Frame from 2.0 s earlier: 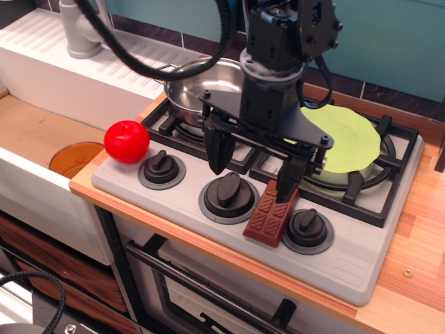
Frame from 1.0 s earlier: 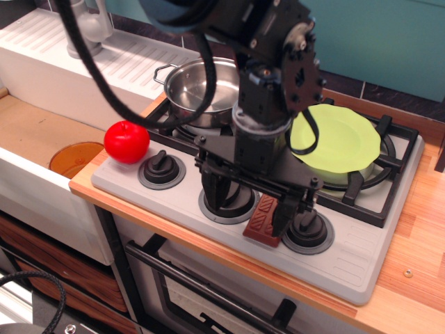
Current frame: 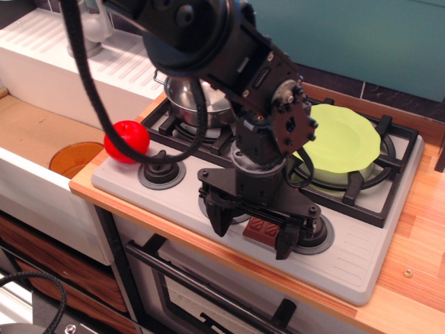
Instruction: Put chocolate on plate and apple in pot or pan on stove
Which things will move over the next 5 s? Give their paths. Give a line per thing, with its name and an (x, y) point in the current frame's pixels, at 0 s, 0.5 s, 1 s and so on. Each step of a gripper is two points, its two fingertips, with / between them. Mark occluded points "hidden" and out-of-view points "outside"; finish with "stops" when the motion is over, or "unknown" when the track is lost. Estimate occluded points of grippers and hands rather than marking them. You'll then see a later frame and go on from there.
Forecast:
brown chocolate bar: (272, 212) (272, 212) (271, 213) (267, 212) (263, 211) (274, 186) (289, 154) (309, 140) (318, 138) (319, 147) (321, 154)
black robot gripper: (221, 235)/(282, 258) (227, 238)/(284, 259) (238, 242)/(282, 258) (234, 240)/(278, 257) (230, 238)/(274, 255) (239, 212)/(284, 231) (253, 177)/(300, 196) (274, 163)/(320, 180) (285, 162)/(329, 177) (279, 162)/(329, 181) (267, 154)/(329, 180)

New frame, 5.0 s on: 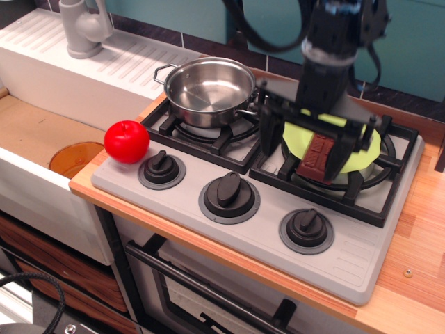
black robot gripper: (267, 154)/(329, 180) (255, 130)/(317, 157) (214, 105)/(277, 130) (175, 87)/(236, 110) (137, 93)/(191, 116) (105, 95)/(156, 119) (92, 88)/(140, 113) (109, 102)/(158, 128) (107, 115)/(156, 140) (108, 114)/(156, 139) (98, 111)/(145, 136)

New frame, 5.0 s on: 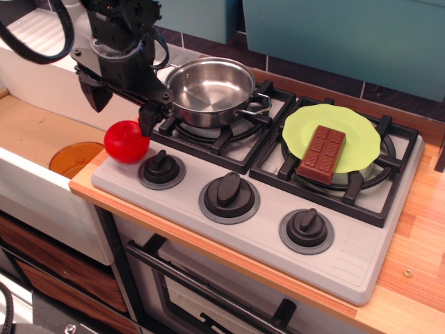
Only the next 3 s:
red apple: (127, 142) (124, 140) (124, 140) (121, 135) (120, 106) (153, 45) (188, 45)
black robot gripper: (98, 111)/(145, 136) (93, 124)/(141, 148) (97, 138)/(145, 159) (95, 138)/(141, 158) (94, 107)/(144, 130) (125, 46)/(175, 70) (160, 47)/(209, 68)

